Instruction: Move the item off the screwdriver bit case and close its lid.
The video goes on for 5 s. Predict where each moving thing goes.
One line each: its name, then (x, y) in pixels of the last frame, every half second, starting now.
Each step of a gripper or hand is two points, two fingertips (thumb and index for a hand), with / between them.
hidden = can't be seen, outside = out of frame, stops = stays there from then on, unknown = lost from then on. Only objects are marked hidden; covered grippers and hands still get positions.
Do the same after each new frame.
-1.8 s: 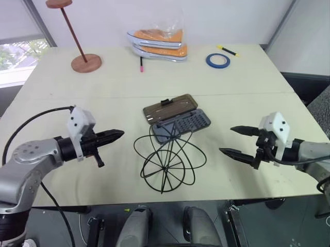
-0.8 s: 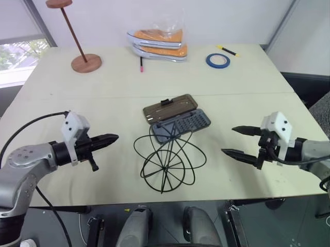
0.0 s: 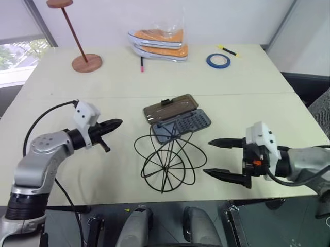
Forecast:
black wire hat stand: (169, 157) (169, 157) (174, 150) (191, 124) (218, 87) (270, 62) (275, 81) (281, 91) (284, 91) stops
left gripper: (122, 120)/(122, 122) (122, 122)/(122, 123) (120, 121)/(120, 122) (123, 120)/(123, 122) (127, 119)/(128, 121) (128, 119)/(128, 120) (129, 121)/(129, 123) (132, 122)/(132, 124) stops
right gripper: (208, 143)/(203, 170) (193, 150)/(190, 171) (194, 155)/(193, 163) (209, 120)/(208, 123) (234, 67)/(234, 69) (280, 56)/(278, 58) (281, 87)/(279, 88) (288, 108)/(276, 111) (293, 121)/(267, 124) (261, 111)/(236, 115) (208, 85)/(191, 93)

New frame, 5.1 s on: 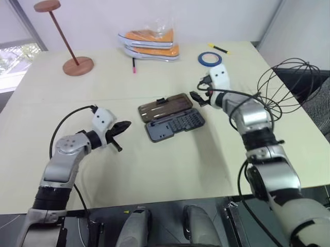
screwdriver bit case with translucent lid: (171, 117) (169, 117) (167, 118) (169, 120) (174, 123) (173, 123) (173, 123) (174, 125) (179, 134) (178, 139) (178, 143)
left gripper: (130, 121)/(131, 123) (126, 123)/(127, 125) (124, 123)/(125, 125) (124, 122)/(124, 124) (126, 120)/(127, 122) (131, 119)/(132, 121) (131, 120)/(131, 121) (130, 120)/(131, 121) (130, 119)/(130, 121) (132, 120)/(132, 122) (133, 121)/(134, 122)
right gripper: (204, 84)/(190, 92) (190, 92)/(183, 102) (181, 95)/(179, 106) (182, 97)/(182, 108) (197, 109)/(197, 124) (203, 100)/(200, 110) (194, 92)/(187, 103) (190, 99)/(186, 108) (187, 107)/(186, 114) (189, 111)/(188, 117) (192, 115)/(189, 120)

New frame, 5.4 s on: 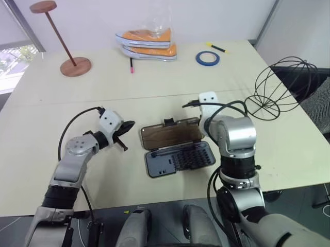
screwdriver bit case with translucent lid: (177, 147) (182, 145) (180, 147) (170, 154) (169, 157) stops
left gripper: (135, 121)/(135, 123) (135, 121)/(135, 123) (135, 122)/(135, 123) (135, 122)/(136, 124) (135, 122)/(136, 124) (135, 123)/(136, 124) (139, 122)/(139, 123) (143, 144)/(143, 146) (146, 168)/(146, 169) (149, 172)/(149, 174) (149, 173)/(149, 174)
right gripper: (193, 119)/(191, 123) (208, 126)/(206, 129) (205, 129)/(203, 132) (189, 129)/(186, 132) (186, 129)/(184, 132) (190, 123)/(184, 130) (196, 100)/(184, 112) (192, 96)/(178, 110) (190, 104)/(178, 118) (192, 102)/(183, 120) (184, 110)/(181, 130)
human hand: outside outside outside outside outside outside (311, 70)/(303, 69) outside outside (323, 81)/(318, 82) (320, 80)/(316, 76)

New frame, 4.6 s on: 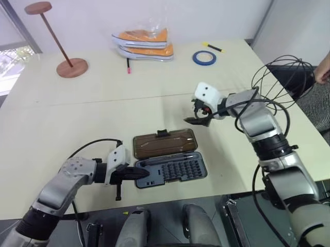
screwdriver bit case with translucent lid: (170, 158) (170, 158) (169, 159) (169, 159) (168, 160) (167, 156) (167, 155) (167, 155) (167, 155) (162, 152) (160, 149)
left gripper: (150, 172)/(150, 174) (149, 173)/(149, 174) (149, 173)/(149, 174) (148, 172)/(148, 174) (148, 172)/(148, 174) (149, 168)/(149, 169) (151, 163)/(151, 164) stops
right gripper: (193, 101)/(184, 120) (182, 112)/(181, 133) (181, 119)/(180, 133) (180, 126)/(179, 134) (179, 131)/(178, 134) (181, 127)/(180, 130) (180, 126)/(180, 130) (179, 123)/(178, 132) (179, 122)/(177, 132) (179, 125)/(178, 130) (177, 122)/(177, 124)
human hand: (323, 81)/(318, 82) (319, 79)/(316, 75) (319, 81)/(315, 77) (318, 83)/(315, 78) (318, 84)/(314, 79) (321, 86)/(316, 82) (318, 85)/(314, 82) (314, 85)/(311, 81) (311, 85)/(308, 81) stops

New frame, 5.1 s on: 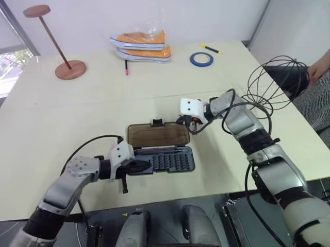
screwdriver bit case with translucent lid: (160, 148) (161, 150) (162, 148) (162, 148) (162, 148) (161, 147) (161, 147) (161, 144) (158, 139) stops
left gripper: (152, 164)/(152, 166) (153, 163)/(153, 164) (153, 160)/(153, 162) (153, 161)/(153, 163) (153, 161)/(153, 163) (152, 161)/(152, 162) (152, 160)/(152, 162) (154, 158)/(154, 160) (153, 150)/(153, 151) (160, 115)/(160, 117) (145, 110)/(145, 112)
right gripper: (176, 121)/(176, 123) (174, 118)/(174, 121) (176, 120)/(177, 123) (182, 118)/(181, 129) (182, 121)/(181, 129) (181, 125)/(181, 127) (180, 122)/(180, 125) (178, 117)/(178, 119) (175, 111)/(175, 114) stops

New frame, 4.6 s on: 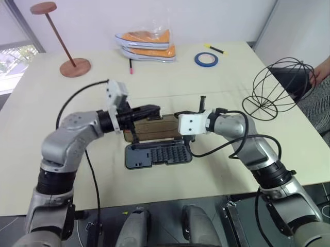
screwdriver bit case with translucent lid: (158, 141) (158, 141) (158, 141) (159, 143) (158, 143) (156, 145) (156, 149) (158, 155) stops
left gripper: (160, 107)/(160, 109) (142, 111)/(142, 113) (129, 117)/(129, 118) (135, 125)/(135, 127) (135, 126)/(135, 128) (133, 131)/(133, 133) (137, 132)/(137, 133) (139, 150)/(139, 152) (142, 143)/(142, 145) (148, 123)/(147, 125) (157, 130)/(157, 131)
right gripper: (174, 114)/(175, 116) (175, 114)/(175, 116) (175, 114)/(175, 116) (177, 113)/(177, 120) (188, 105)/(188, 129) (204, 90)/(197, 116) (203, 96)/(197, 120) (202, 98)/(195, 122) (188, 119)/(184, 133) (170, 153)/(170, 155) (168, 180)/(168, 182)

